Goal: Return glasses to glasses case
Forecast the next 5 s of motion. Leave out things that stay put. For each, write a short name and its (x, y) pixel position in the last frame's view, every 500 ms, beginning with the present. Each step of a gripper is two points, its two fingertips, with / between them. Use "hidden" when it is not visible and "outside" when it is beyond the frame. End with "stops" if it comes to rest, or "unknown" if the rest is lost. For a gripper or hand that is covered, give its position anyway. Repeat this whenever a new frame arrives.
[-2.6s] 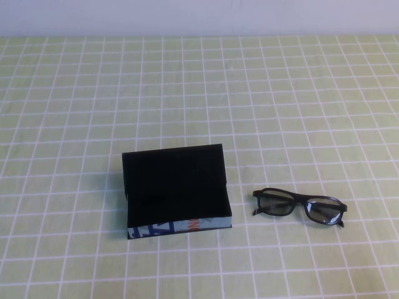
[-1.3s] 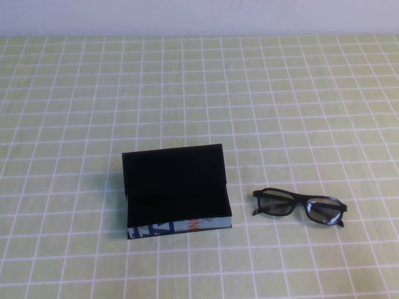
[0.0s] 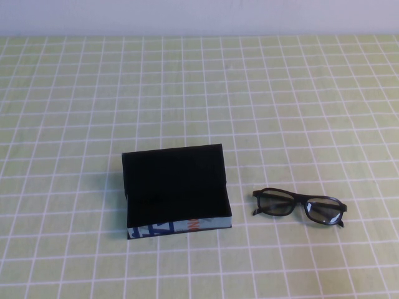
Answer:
black-framed glasses: (300, 206) (300, 206) (300, 206) (300, 206) (300, 206) (300, 206) (298, 194) (293, 164) (213, 171) (189, 185) (182, 199)
robot's left gripper: outside outside outside (7, 129)/(7, 129) (9, 129)/(9, 129) (9, 130)/(9, 130) (9, 131)/(10, 131) (10, 132)/(10, 132) (11, 136)/(11, 136) (12, 139)/(12, 139) (13, 141)/(13, 141)
robot's right gripper: outside outside outside (378, 140)/(378, 140) (319, 187)/(322, 179) (299, 205)/(306, 187) (303, 207)/(304, 203) (301, 183)/(301, 182) (218, 161)/(218, 160) (191, 202)/(191, 201) (187, 198)/(187, 191)

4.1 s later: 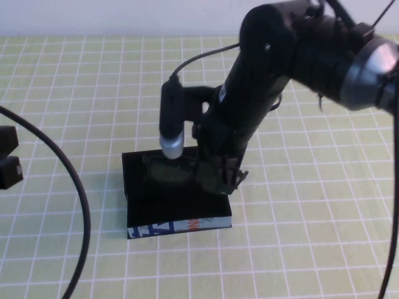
black-framed glasses: (194, 174) (187, 188) (181, 202) (178, 208) (178, 208) (180, 208) hidden hidden hidden hidden hidden
black glasses case with printed side: (176, 191) (176, 191) (176, 191) (176, 191) (176, 192) (178, 192) (180, 200) (180, 210) stops
robot's left gripper: (11, 136)/(11, 136) (12, 139)/(12, 139) (13, 141)/(13, 141) (85, 207)/(85, 207) (148, 234)/(148, 234) (153, 229)/(153, 229) (153, 228)/(153, 228) (160, 259)/(160, 259) (108, 218)/(108, 218) (36, 226)/(36, 226) outside
robot's right gripper: (202, 176)/(202, 174) (189, 199)/(189, 198) (188, 198)/(188, 190) (188, 128)/(188, 128) (202, 133)/(202, 133) (198, 151)/(198, 151) (177, 162)/(177, 162) (173, 195)/(173, 194) (184, 200)/(184, 200) (185, 196)/(185, 195) (246, 64)/(247, 64)

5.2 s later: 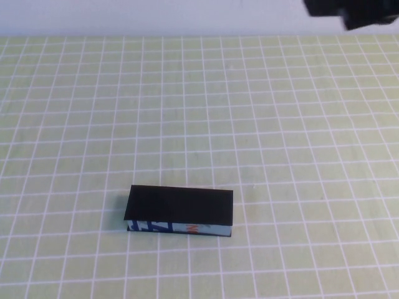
robot's left gripper: outside outside outside outside outside (4, 227)/(4, 227) outside outside outside stops

